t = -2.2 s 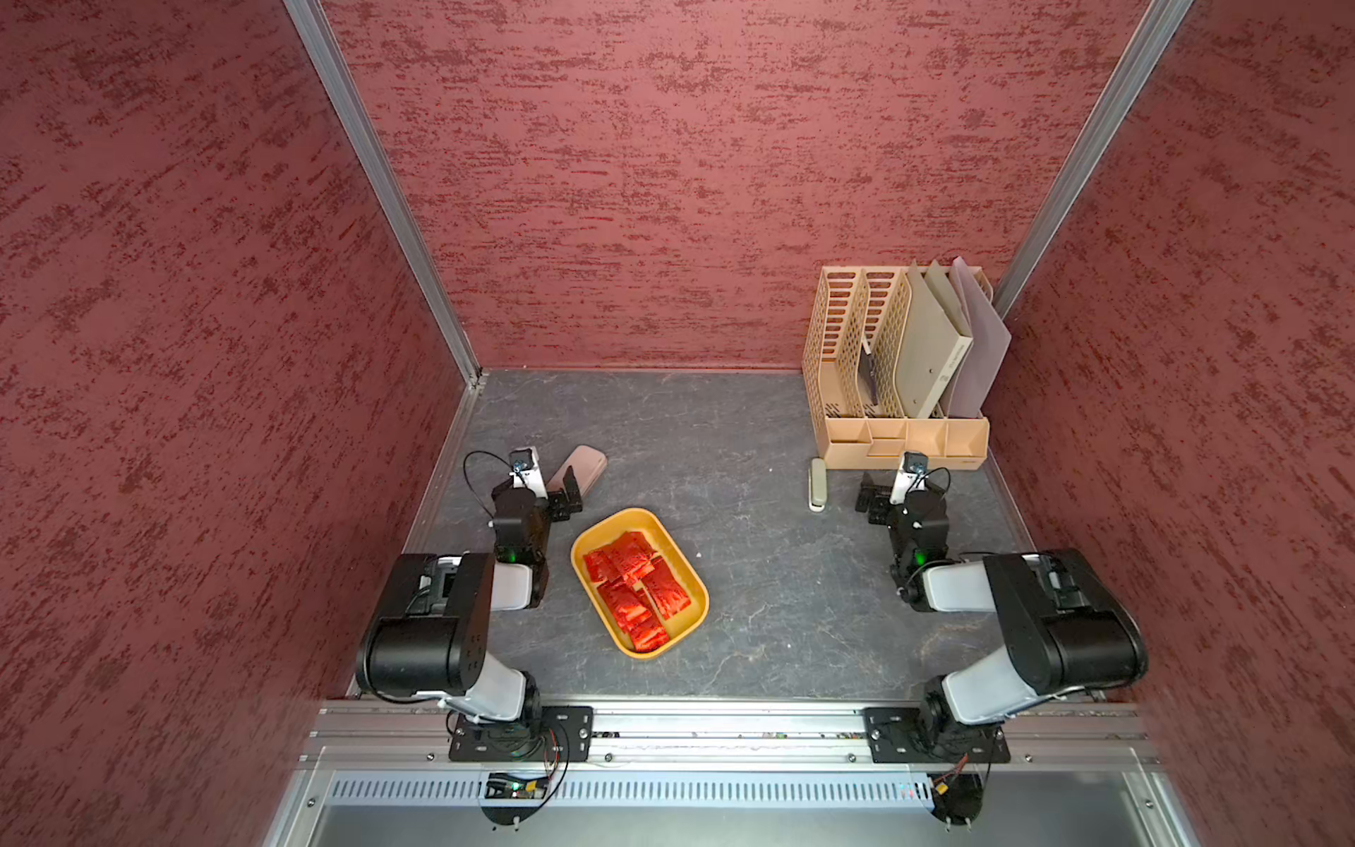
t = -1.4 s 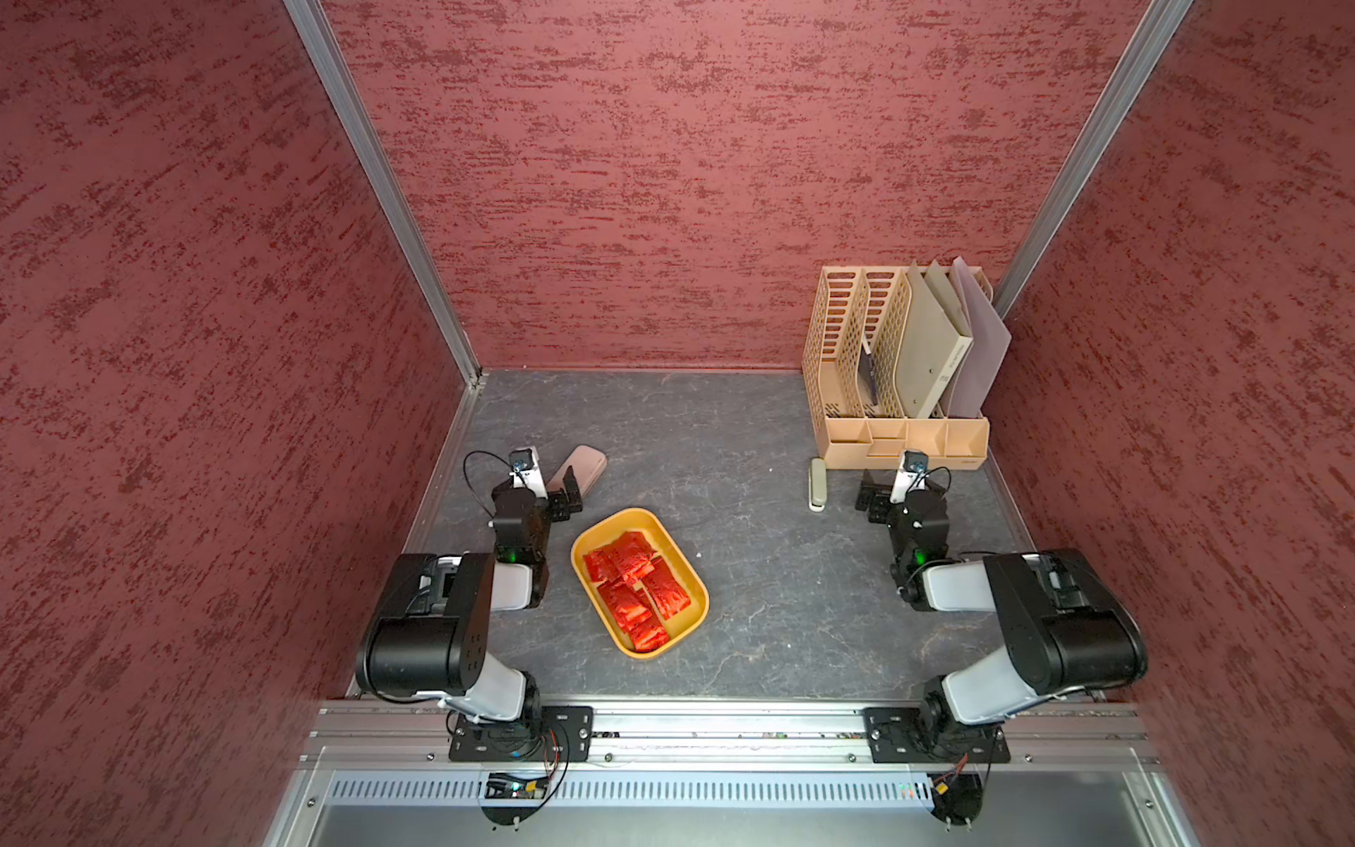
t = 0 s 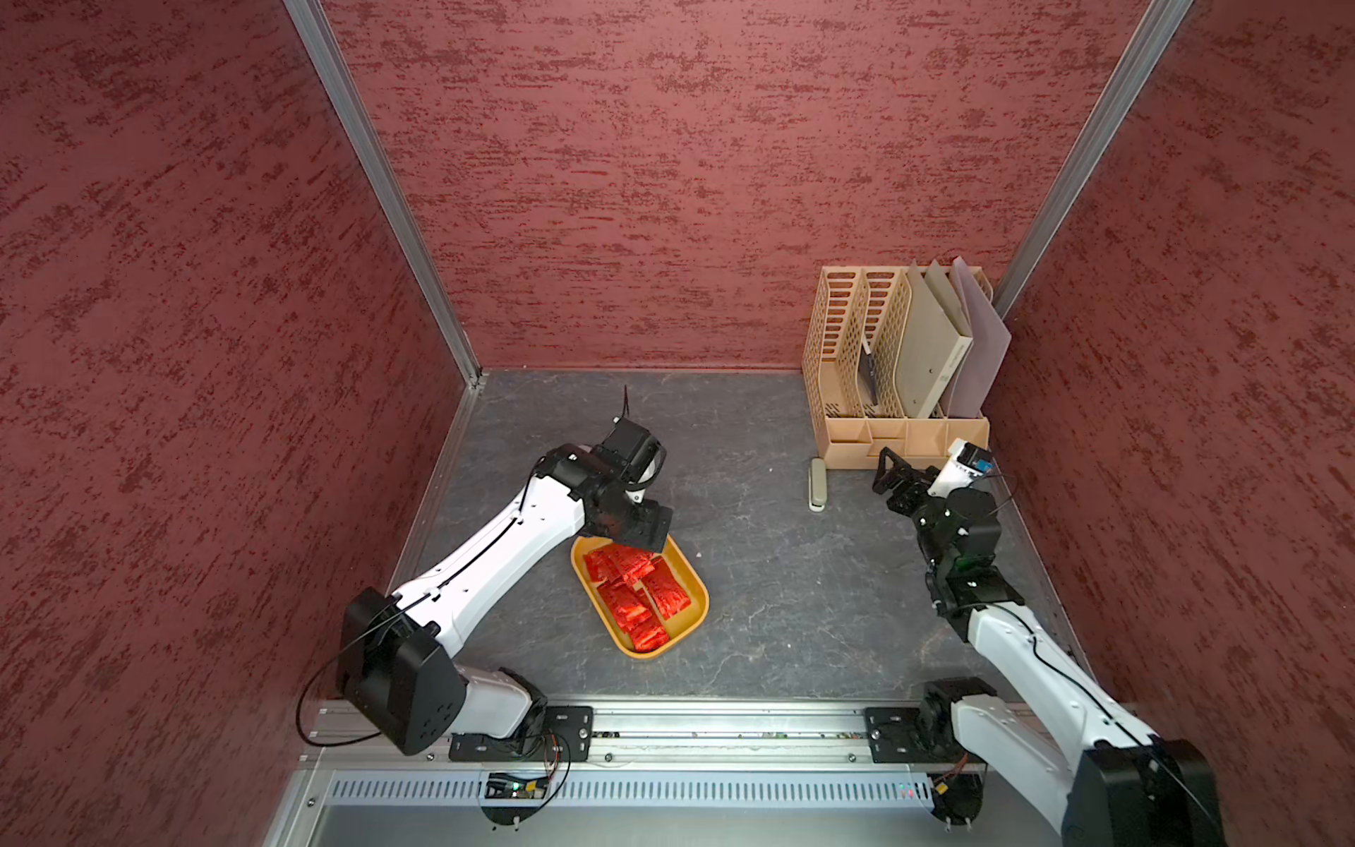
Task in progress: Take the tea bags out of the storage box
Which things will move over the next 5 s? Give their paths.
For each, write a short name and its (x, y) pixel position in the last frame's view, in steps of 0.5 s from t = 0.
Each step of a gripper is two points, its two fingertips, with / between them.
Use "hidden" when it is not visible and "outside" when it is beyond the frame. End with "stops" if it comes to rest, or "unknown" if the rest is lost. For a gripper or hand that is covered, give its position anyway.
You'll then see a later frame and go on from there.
yellow storage box: (639, 582) (639, 582) (639, 582) (671, 536) (669, 536) (660, 548) stops
red tea bag: (633, 553) (633, 553) (633, 553) (654, 525) (650, 527) (639, 539) (637, 537) (635, 536) (632, 529) (645, 511) (700, 507)
red tea bag: (622, 559) (622, 559) (622, 559) (639, 534) (635, 536) (626, 548) stops
red tea bag: (603, 565) (603, 565) (603, 565) (631, 546) (627, 548) (618, 561) stops
red tea bag: (625, 603) (625, 603) (625, 603) (677, 551) (675, 553) (669, 565) stops
red tea bag: (665, 589) (665, 589) (665, 589) (688, 523) (684, 527) (675, 537) (673, 535) stops
red tea bag: (644, 627) (644, 627) (644, 627) (705, 551) (701, 555) (692, 565) (690, 563) stops
left gripper: (661, 551)/(639, 546) (635, 540)/(616, 539) (618, 525)/(603, 527) (616, 521)/(603, 525) (612, 523)/(599, 527) (601, 542)/(589, 544) stops
right gripper: (874, 485)/(885, 449) (867, 489)/(875, 452) (864, 491)/(868, 453) (860, 493)/(864, 455) (813, 470)/(798, 445) (664, 512)/(659, 501) (649, 545)/(645, 533) (645, 545)/(643, 537) (645, 536)/(643, 530) (665, 517)/(663, 511) (719, 512)/(718, 506)

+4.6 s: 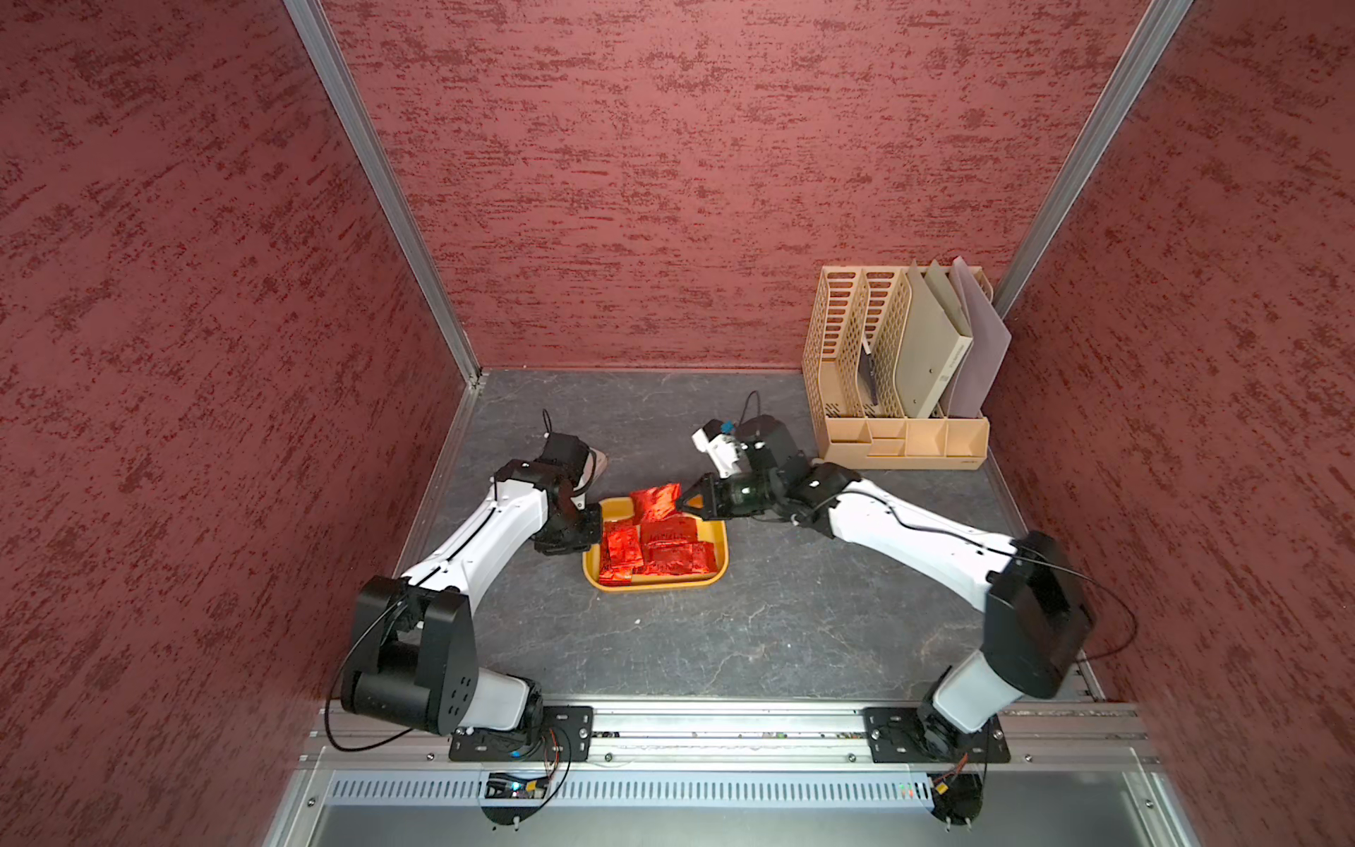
red tea bag: (656, 502) (711, 508) (745, 511) (751, 511) (757, 520) (757, 521) (758, 525) (758, 531) (746, 531) stops
right gripper: (680, 508)/(677, 502) (729, 513)/(728, 507) (760, 516)/(760, 510) (768, 520)/(768, 513) (775, 531)/(776, 524) (765, 518)/(761, 508) (752, 526)/(742, 516) (750, 547)/(738, 538) (738, 543)/(727, 533) (725, 526)/(715, 514) (671, 533)/(662, 521)

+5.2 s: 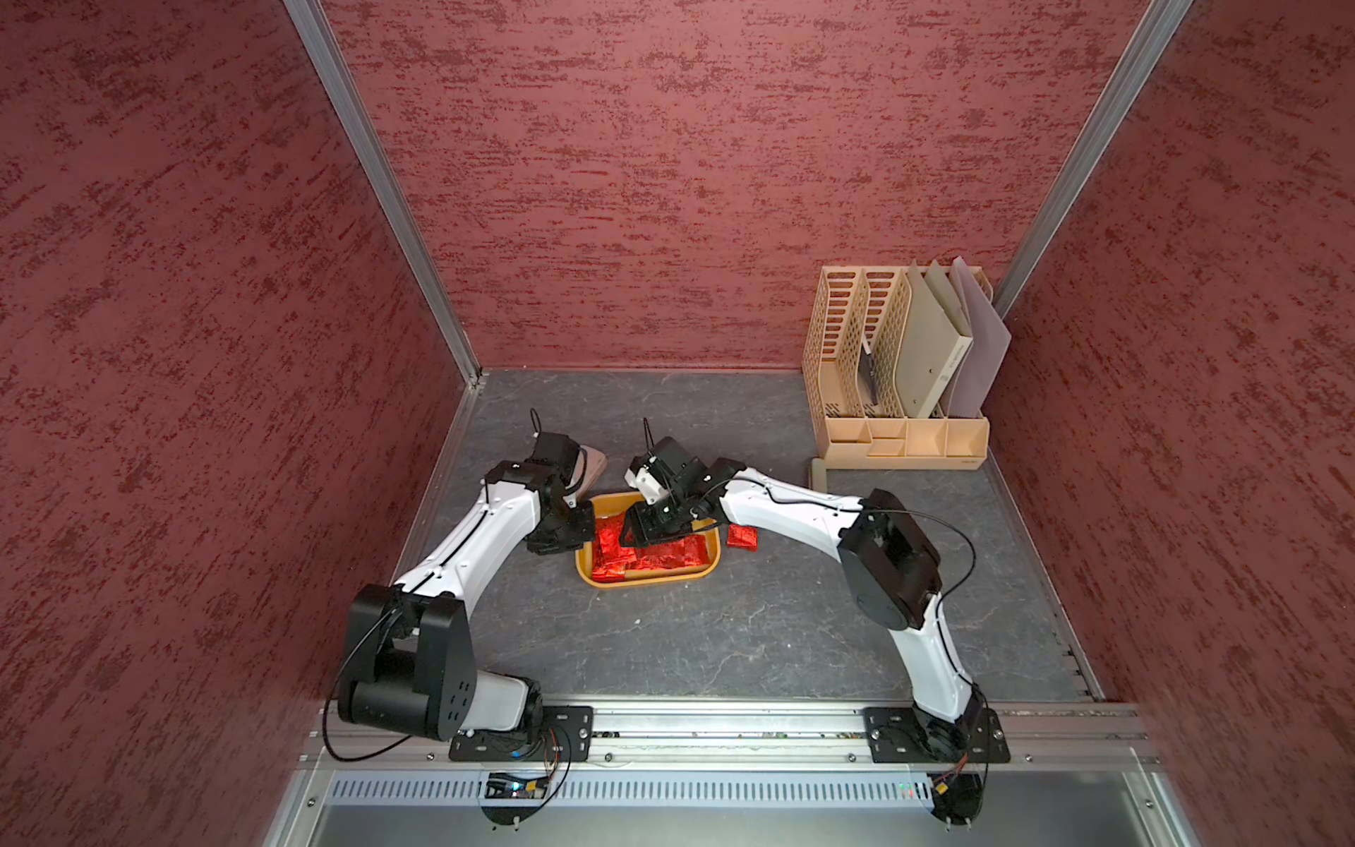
red tea bag: (614, 536) (614, 536) (614, 534) (616, 515) (749, 491) (771, 525) stops
right gripper: (629, 546)/(620, 536) (622, 544)/(614, 534) (622, 541)/(618, 534) (631, 519)/(629, 513) (762, 493)/(760, 487) (783, 523)/(783, 517) (790, 523)/(790, 517) (792, 527)/(792, 521) (791, 527)/(788, 519) (768, 497)/(762, 488) (638, 544)/(630, 534)

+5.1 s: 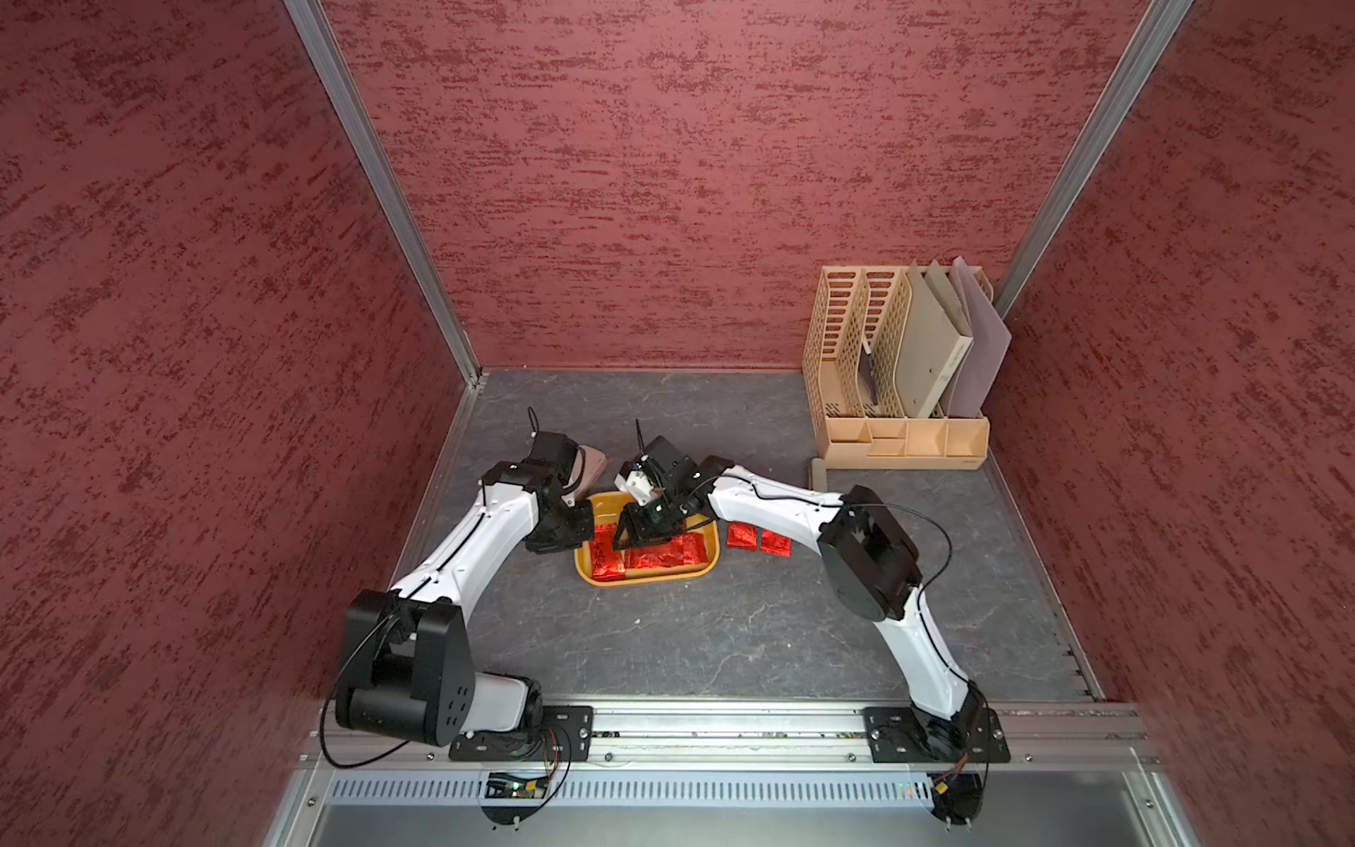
red tea bag: (606, 553) (605, 553) (601, 554) (615, 542) (701, 508) (817, 523) (827, 525) (827, 518) stops
right gripper: (620, 551)/(612, 540) (616, 548)/(608, 538) (612, 545)/(608, 539) (625, 531)/(622, 525) (712, 498)/(709, 491) (828, 510)/(826, 504) stops

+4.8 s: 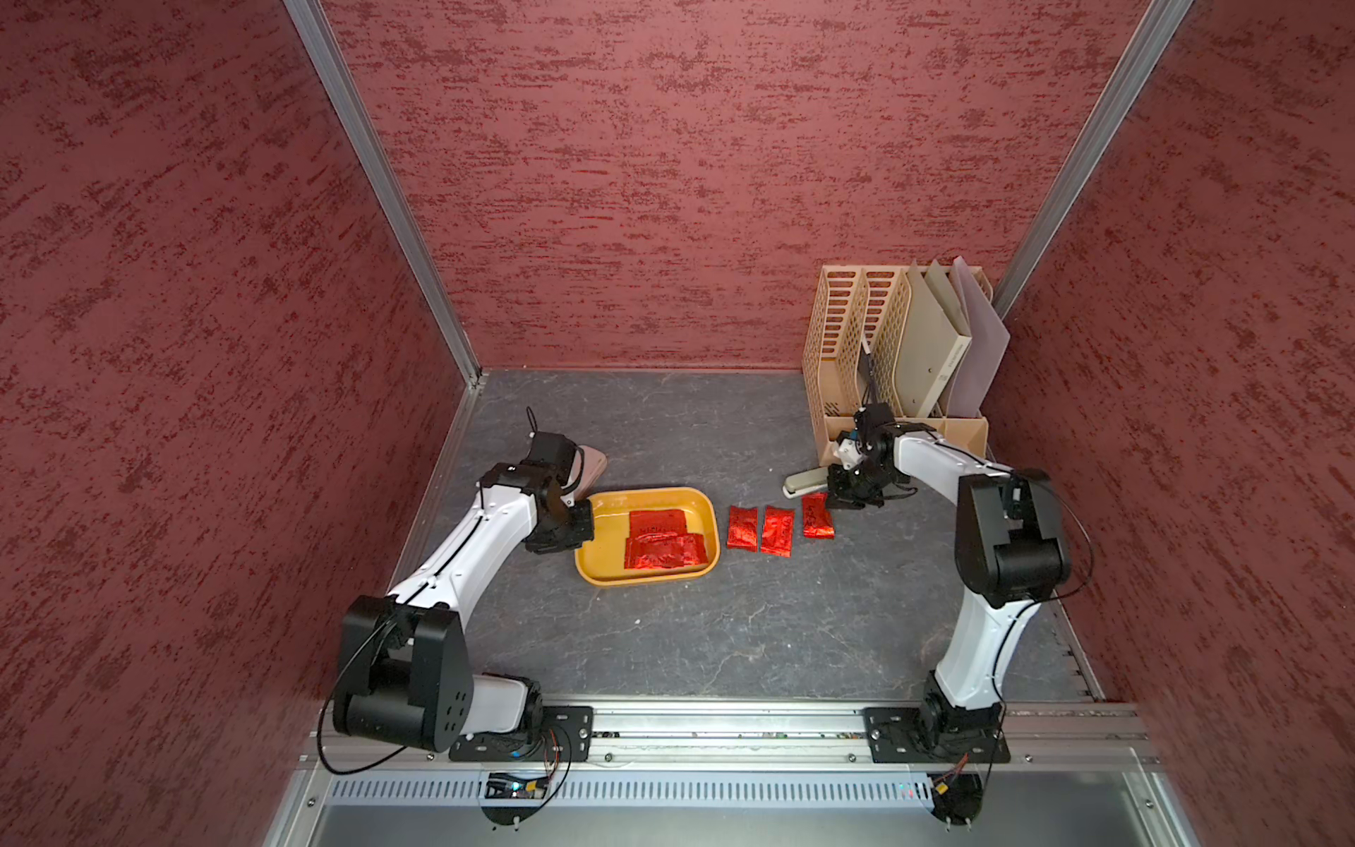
right gripper: (830, 506)/(828, 500) (830, 509)/(828, 503) (831, 518)/(829, 512) (832, 524)/(829, 517) (830, 516)/(825, 507) (826, 500)/(819, 491) (684, 525)/(671, 512) (669, 535)/(655, 523) (656, 542)/(642, 531) (652, 539)/(643, 531) (678, 554)/(672, 547)

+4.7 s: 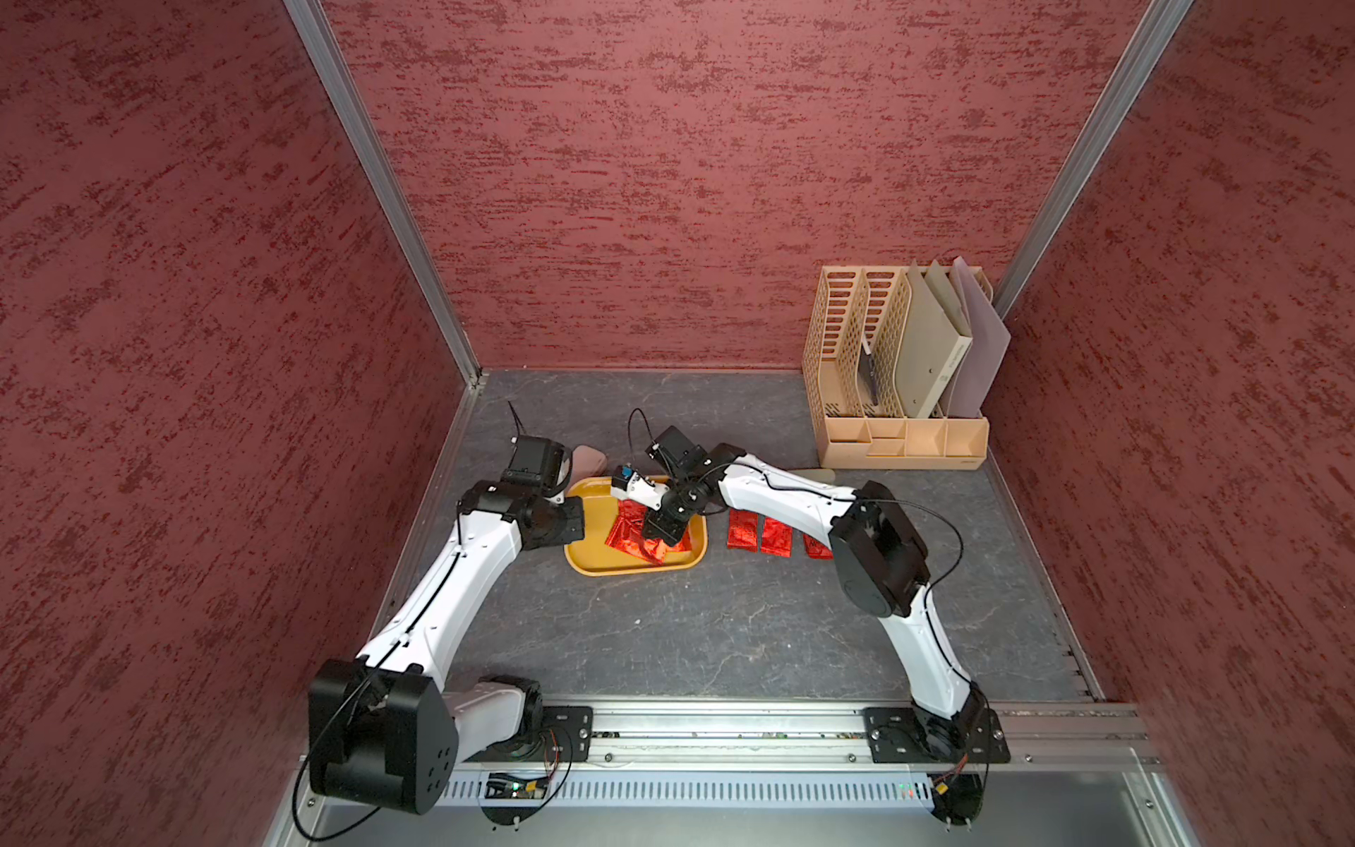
red tea bag: (635, 540) (684, 562) (732, 584) (748, 590) stops
right gripper: (650, 538)/(644, 531) (697, 565)/(691, 558) (743, 593)/(739, 584) (758, 600)/(754, 592) (752, 595)/(747, 587) (754, 599)/(749, 591) (753, 600)/(747, 591) (756, 594)/(749, 579) (706, 552)/(693, 536) (670, 531)/(655, 517) (667, 538)/(652, 525)

